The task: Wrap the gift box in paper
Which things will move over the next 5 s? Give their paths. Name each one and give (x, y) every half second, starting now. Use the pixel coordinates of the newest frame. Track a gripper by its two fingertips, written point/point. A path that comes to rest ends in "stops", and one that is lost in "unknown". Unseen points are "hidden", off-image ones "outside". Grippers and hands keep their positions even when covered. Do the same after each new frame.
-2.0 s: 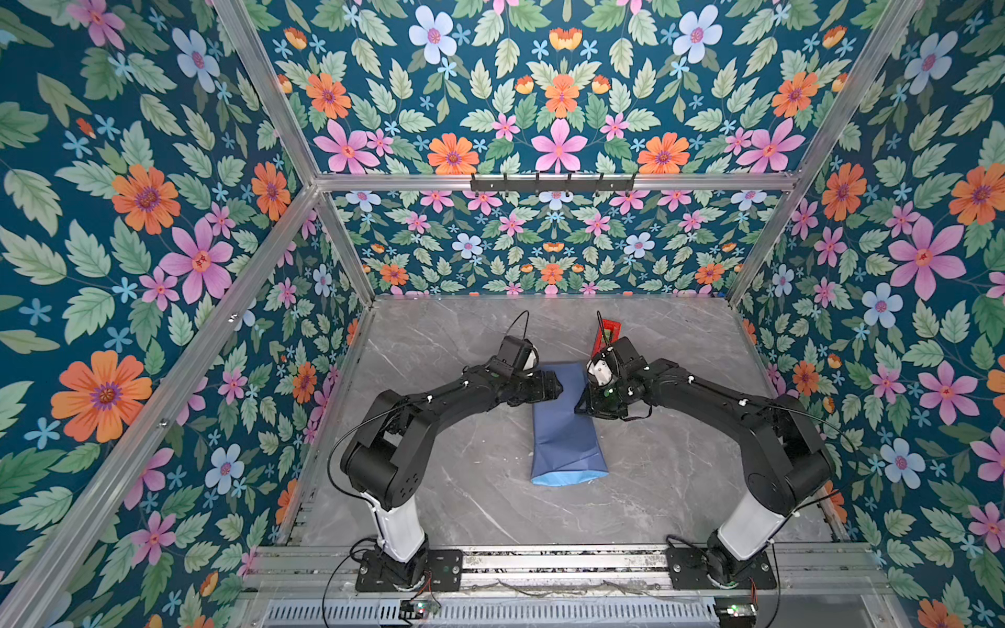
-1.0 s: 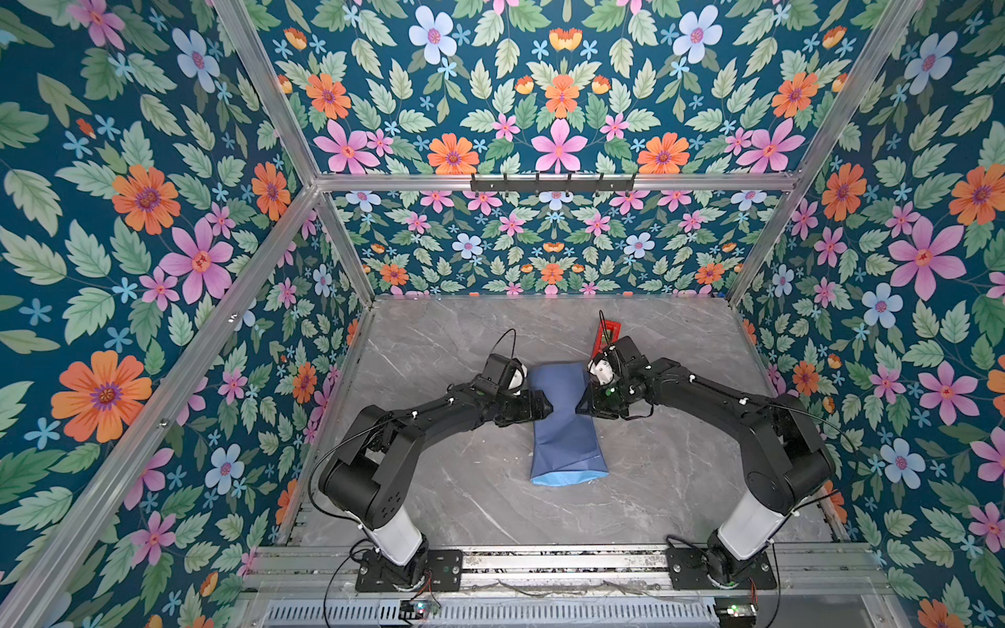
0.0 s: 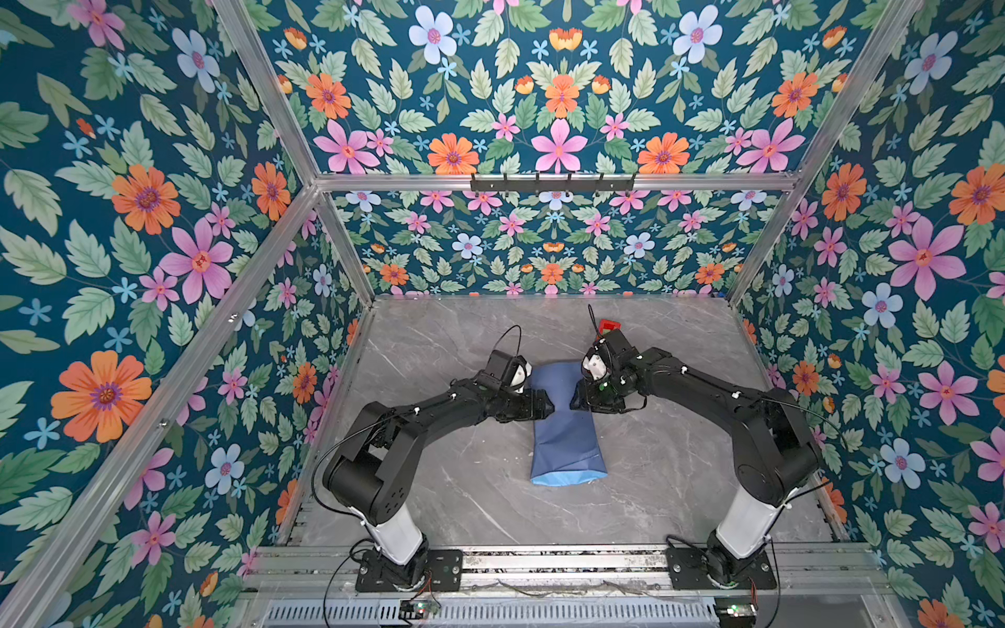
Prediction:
robot's right gripper: (571, 406)/(588, 408) (560, 406)/(576, 408) (564, 409)/(587, 412) (570, 426)/(594, 428) (572, 439)/(596, 441) (579, 437)/(603, 437) (612, 381)/(629, 391) (607, 346)/(615, 355) (602, 346)/(608, 353) stops

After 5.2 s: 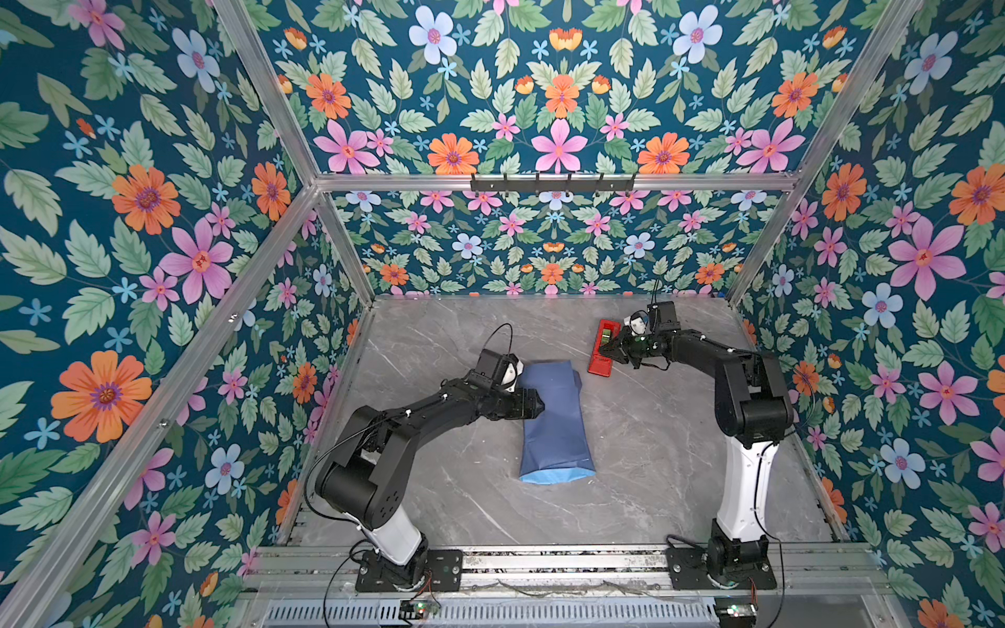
robot's right gripper: (600, 349)/(601, 350) (599, 348)/(599, 348) (599, 343)/(599, 343) (595, 353)/(595, 353) (595, 365)/(595, 366) (599, 369)/(599, 369) (609, 375)/(609, 376) (586, 389)/(586, 389) (571, 393)/(571, 393) stops

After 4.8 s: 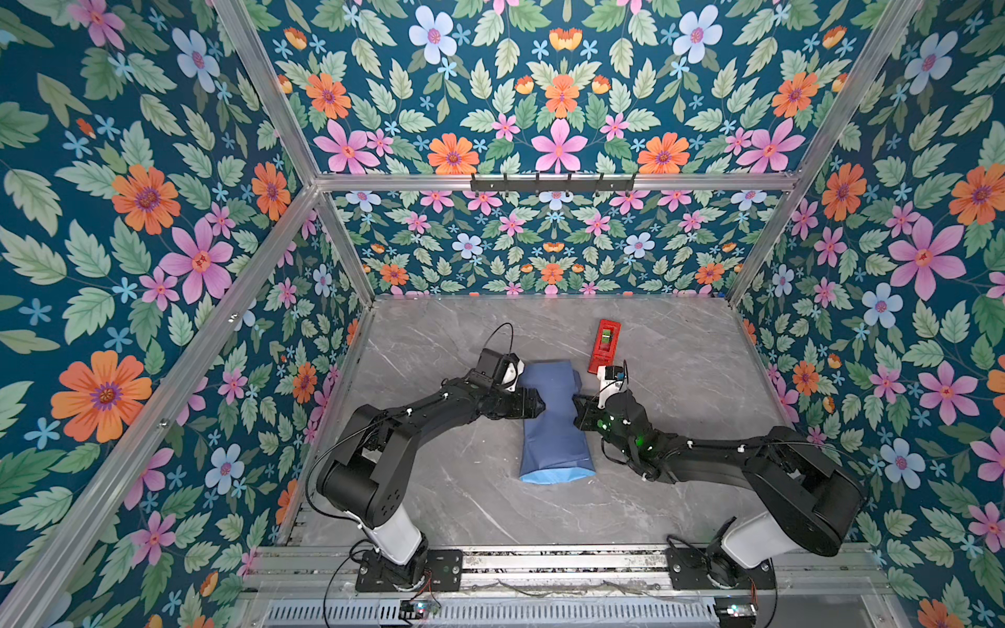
robot's right gripper: (574, 396)/(574, 396) (573, 397)/(574, 397) (577, 400)/(577, 400) (577, 402)/(579, 402) (575, 405)/(582, 405) (571, 402)/(590, 403) (588, 390)/(609, 390) (566, 406)/(580, 403) stops

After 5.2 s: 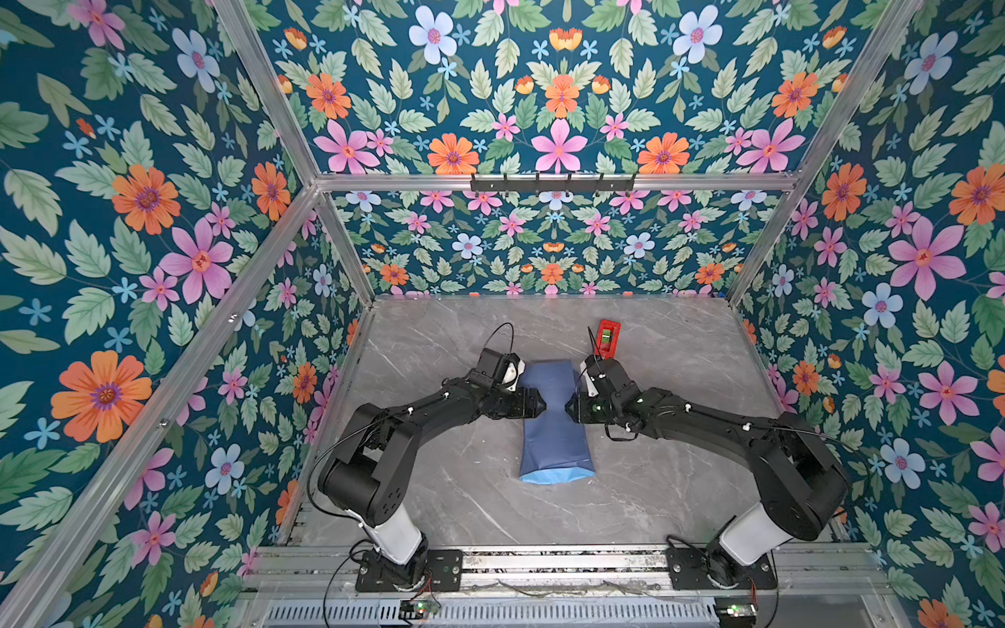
gift box in blue wrapping paper: (554, 422) (554, 422) (554, 422) (554, 422) (552, 411) (551, 404) (551, 402) stops
robot's left gripper: (518, 413)/(544, 411) (518, 413)/(544, 411) (518, 411)/(545, 409) (512, 401)/(540, 396) (526, 406)/(548, 399) (508, 413)/(536, 409) (516, 430)/(537, 431) (513, 430)/(534, 434) (518, 433)/(533, 436) (525, 433)/(533, 434) (527, 434)/(535, 434)
robot's right gripper: (566, 407)/(581, 407) (560, 405)/(577, 407) (566, 399)/(588, 404) (576, 410)/(599, 416) (560, 394)/(577, 400) (567, 407)/(592, 409) (568, 434)/(588, 435) (570, 431)/(588, 431) (572, 431)/(585, 431) (578, 425)/(586, 425) (580, 425)/(590, 425)

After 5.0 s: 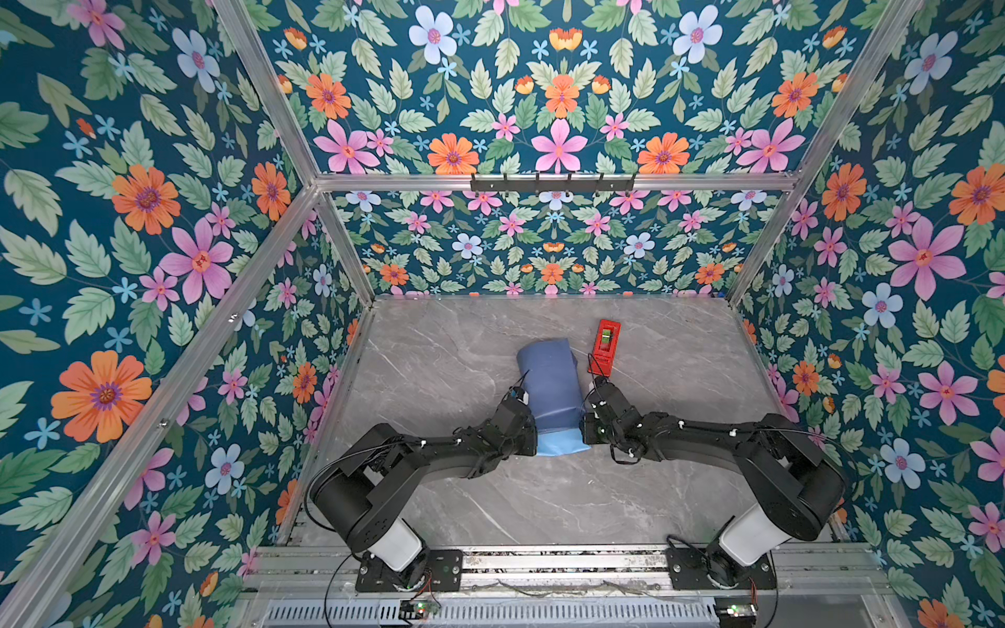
robot's left gripper: (527, 434)/(535, 434) (527, 434)/(538, 434) (528, 441)/(535, 442) (533, 438)/(533, 438) (527, 440)/(535, 440) (508, 430)/(535, 435) (527, 384)/(552, 413) (549, 388)/(561, 418) stops
robot's right gripper: (580, 425)/(590, 425) (581, 426)/(589, 426) (585, 434)/(592, 435) (586, 431)/(586, 431) (585, 432)/(595, 432) (585, 439)/(607, 436) (596, 435)/(625, 436) (603, 441)/(632, 443) (594, 443)/(614, 449) (578, 433)/(592, 438) (575, 429)/(586, 432)

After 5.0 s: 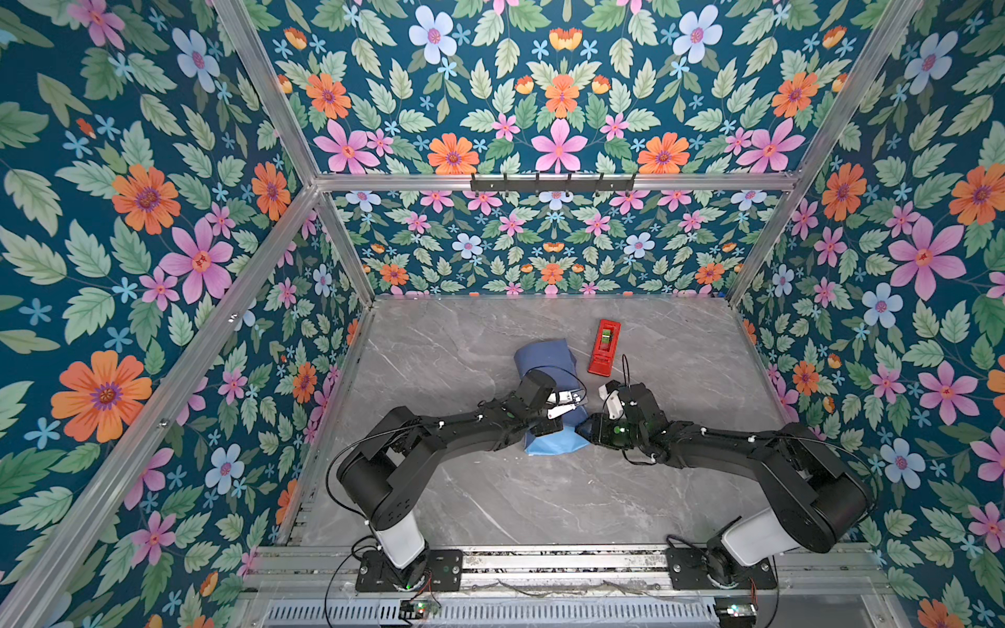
robot's right gripper: (575, 429)/(586, 432) (578, 426)/(594, 430) (576, 425)/(585, 426) (569, 425)/(577, 425) (563, 419)/(569, 420) (562, 420)/(568, 420) (563, 419)/(568, 420) (564, 417)/(569, 417) (566, 419)/(570, 420) (564, 425)/(567, 425) (558, 433)/(561, 433)

